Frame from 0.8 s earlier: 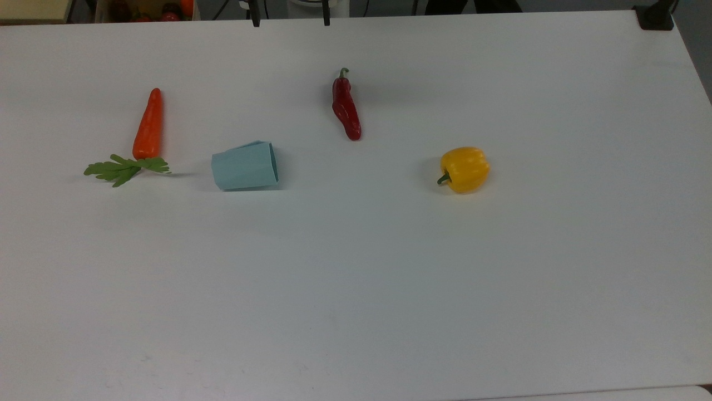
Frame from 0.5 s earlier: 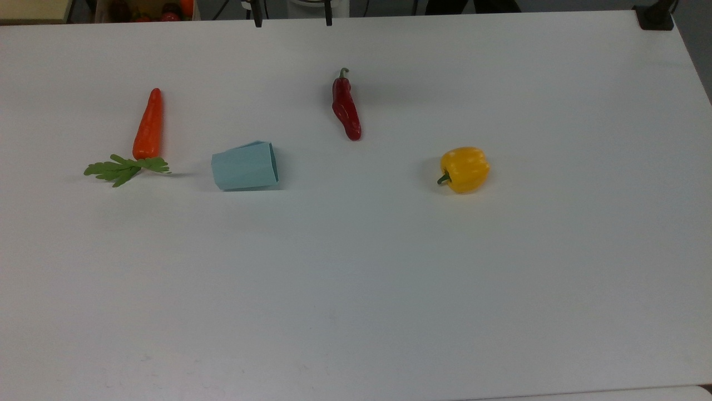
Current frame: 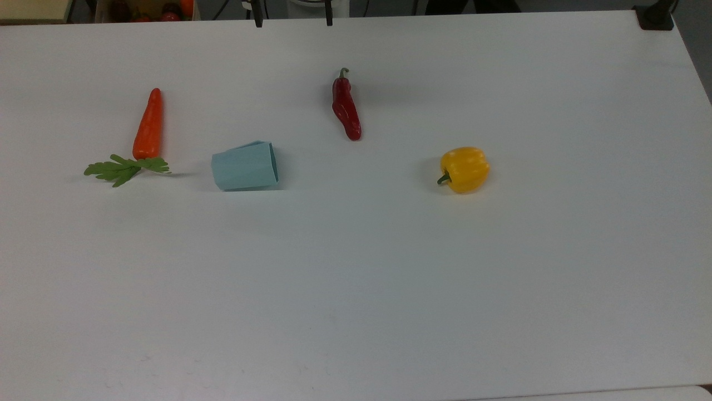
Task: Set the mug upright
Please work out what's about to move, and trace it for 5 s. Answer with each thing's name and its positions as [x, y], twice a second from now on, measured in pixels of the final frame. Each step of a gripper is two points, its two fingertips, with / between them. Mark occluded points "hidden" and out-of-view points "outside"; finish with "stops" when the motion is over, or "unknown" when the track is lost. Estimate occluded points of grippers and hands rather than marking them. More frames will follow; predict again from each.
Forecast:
light blue hexagonal mug: [246, 166] [246, 166] [246, 166] [246, 166] [246, 166] [246, 166] [246, 166] [236, 166] [234, 168] [256, 161] [287, 142]
gripper: [263, 25]/[325, 25] [262, 26]/[324, 25] [262, 38]/[323, 41] [285, 76]/[341, 88] [273, 106]/[321, 120] [262, 135]/[306, 149] [232, 152]/[275, 167] [210, 152]/[251, 168] [213, 161]/[226, 166] [229, 162]/[232, 164] [265, 139]/[269, 139]

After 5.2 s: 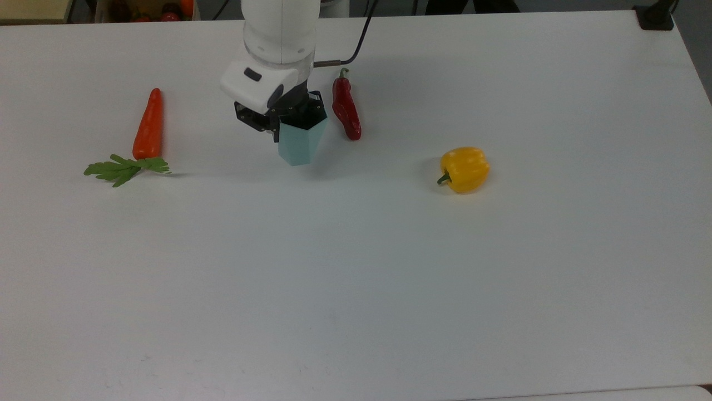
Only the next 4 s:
light blue hexagonal mug: [301, 131] [304, 154] [308, 159] stops
gripper: [275, 138]/[279, 137] [278, 167]/[282, 166] [286, 175]/[289, 173] [269, 182]/[305, 165] [252, 145]/[304, 129] [252, 16]/[313, 14] outside [264, 9]/[327, 2] unknown

